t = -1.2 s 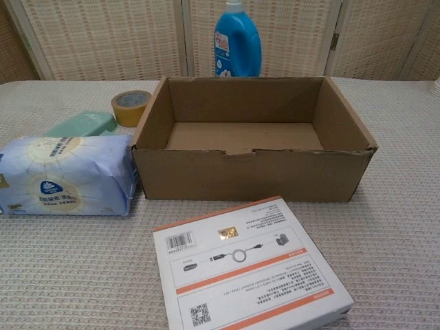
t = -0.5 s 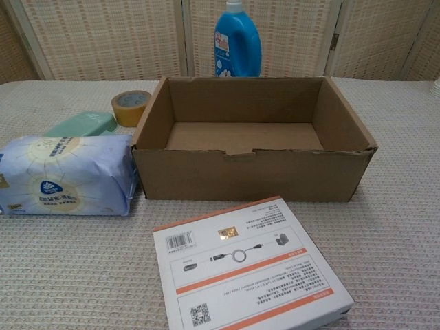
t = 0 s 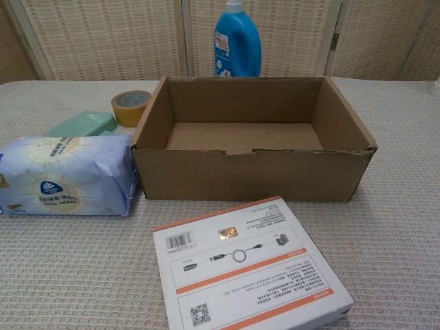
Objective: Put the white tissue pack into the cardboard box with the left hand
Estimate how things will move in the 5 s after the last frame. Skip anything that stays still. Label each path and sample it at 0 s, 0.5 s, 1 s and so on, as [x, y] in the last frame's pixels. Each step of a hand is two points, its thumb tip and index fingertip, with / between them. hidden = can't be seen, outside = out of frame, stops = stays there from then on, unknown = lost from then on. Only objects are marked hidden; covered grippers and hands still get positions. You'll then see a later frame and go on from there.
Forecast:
pale lavender-white tissue pack: [64, 175] [64, 175] [64, 175] [64, 175] [64, 174] [51, 162] [26, 142] [36, 67] [91, 13] [221, 13] [278, 28]
left robot hand: outside outside [7, 181]/[46, 115] [26, 191]/[67, 127] [35, 190]/[73, 131] outside outside outside outside [195, 14]/[220, 0] [241, 34]/[263, 6]

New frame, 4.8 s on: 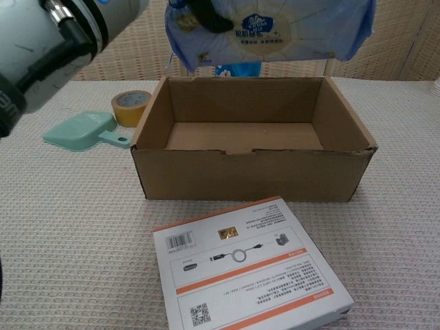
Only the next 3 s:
pale lavender-white tissue pack: [270, 23] [294, 36] [267, 109] [240, 120] [235, 122] stops
left robot hand: [232, 26]/[256, 1] [258, 49]/[278, 14] [246, 68]/[278, 0] [201, 42]/[227, 0] [102, 3]/[127, 0] outside outside

